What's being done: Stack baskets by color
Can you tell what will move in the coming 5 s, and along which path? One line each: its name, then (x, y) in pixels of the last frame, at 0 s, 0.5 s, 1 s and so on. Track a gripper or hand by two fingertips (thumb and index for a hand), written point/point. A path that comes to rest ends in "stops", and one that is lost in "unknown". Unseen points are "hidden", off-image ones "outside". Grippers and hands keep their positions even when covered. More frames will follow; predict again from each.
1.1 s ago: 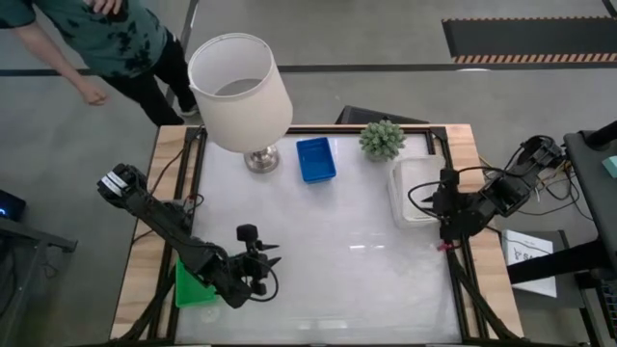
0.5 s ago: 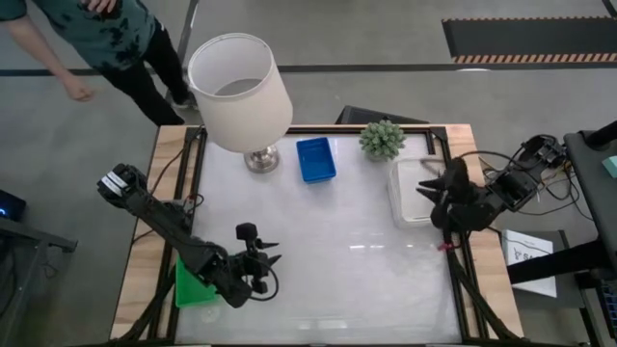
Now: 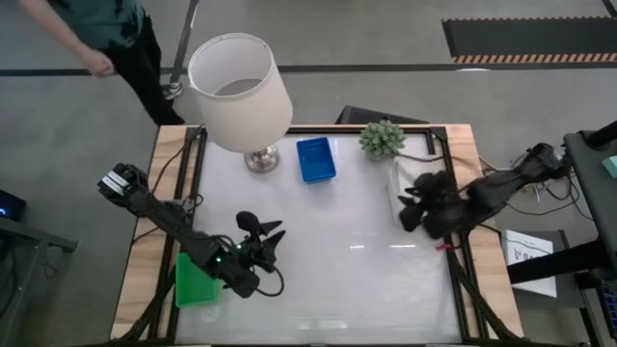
white plastic basket: (417, 191) (417, 191) (417, 191) (419, 186) (421, 182) (422, 179) (420, 178) (416, 179) (414, 181) (410, 186) (407, 190)
hand on the left: (114, 68)/(110, 74) (124, 22)/(120, 28) outside outside outside outside outside outside outside outside outside
robot's right gripper: (398, 199)/(403, 193) (396, 180)/(404, 176) (394, 179)/(401, 175) (393, 181)/(395, 180) (395, 177)/(395, 177) (404, 175)/(404, 175) (395, 182)/(395, 182) (390, 185)/(393, 183) (403, 184)/(408, 179) (400, 202)/(400, 202) (388, 190)/(388, 190)

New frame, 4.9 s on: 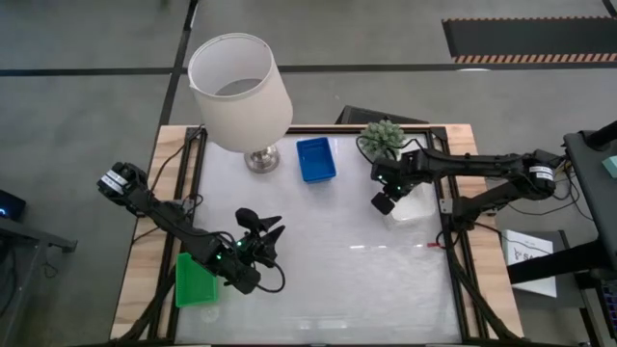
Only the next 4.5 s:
robot's left gripper: (281, 218)/(284, 226) (280, 248)/(279, 251) (257, 235)/(257, 235) (244, 225)/(244, 225) stops
robot's right gripper: (387, 194)/(387, 194) (370, 189)/(370, 189) (381, 194)/(381, 194) (397, 194)/(397, 194) (387, 203)/(387, 203) (387, 193)/(387, 193) stops

